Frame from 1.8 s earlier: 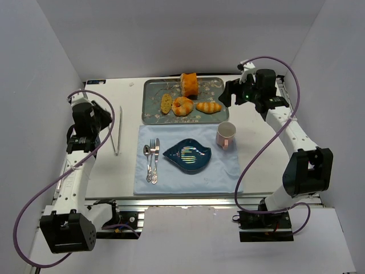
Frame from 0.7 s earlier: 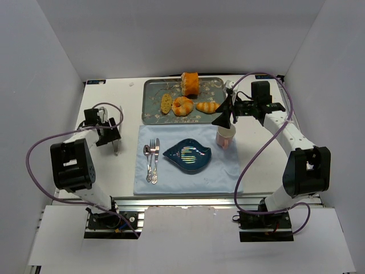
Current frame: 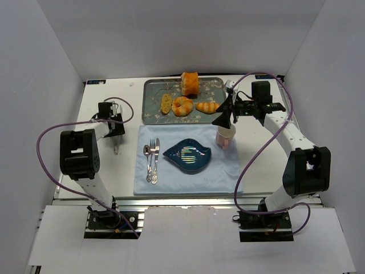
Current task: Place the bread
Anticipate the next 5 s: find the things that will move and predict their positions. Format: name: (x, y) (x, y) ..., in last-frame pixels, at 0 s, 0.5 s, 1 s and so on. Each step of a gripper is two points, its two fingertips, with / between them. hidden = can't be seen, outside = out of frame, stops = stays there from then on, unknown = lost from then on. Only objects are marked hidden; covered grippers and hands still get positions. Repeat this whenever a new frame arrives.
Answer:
metal tongs: (116, 129) (120, 129) (135, 111) (149, 105) (153, 108) (153, 109) (152, 109) (165, 132) (173, 153) (174, 155) (170, 142)
seeded bread slice: (166, 103) (166, 103) (166, 103) (166, 103) (166, 103) (166, 100) (166, 96) (184, 122) (195, 150) (195, 158) (195, 158)
robot's left gripper: (110, 135)/(121, 133) (120, 133)/(120, 133) (138, 115)/(141, 113) (148, 108)/(153, 106) (151, 113)/(156, 111) (153, 115)/(154, 115) (152, 112)/(153, 112) (170, 139)/(170, 139) (171, 159)/(174, 159) (171, 161)/(177, 161) (171, 153)/(177, 153)

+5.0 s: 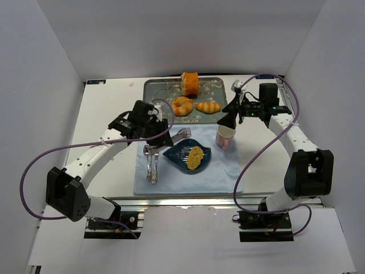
metal tongs: (170, 142) (166, 125) (164, 116) (164, 116) (164, 117) (165, 118) (167, 118) (167, 119) (163, 124) (160, 141) (160, 157)
round twisted bread roll: (182, 106) (182, 106) (182, 106) (182, 106) (182, 106) (182, 106) (183, 106) (183, 106) (184, 110) (187, 127) (189, 144)
robot's left gripper: (167, 145)/(173, 144) (163, 122)/(167, 119) (164, 120)/(168, 115) (163, 122)/(168, 116) (165, 122)/(169, 116) (166, 123)/(170, 117) (168, 122)/(169, 119) (168, 122)/(169, 120) (164, 125)/(166, 122) (161, 151)/(162, 148) (162, 164)/(164, 162)

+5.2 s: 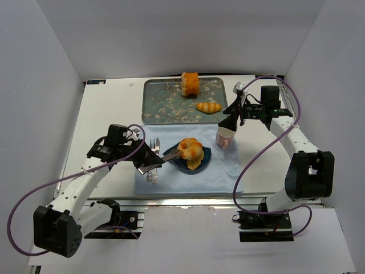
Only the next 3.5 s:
metal tongs: (160, 162) (160, 162) (161, 163) (160, 160) (159, 143) (147, 129) (121, 124) (121, 129)
robot's left gripper: (162, 164)/(164, 162) (160, 168)/(165, 163) (160, 168)/(165, 162) (160, 172)/(164, 166) (164, 156)/(165, 154) (146, 125)/(148, 124) (121, 132)/(123, 132) (111, 137)/(127, 136)

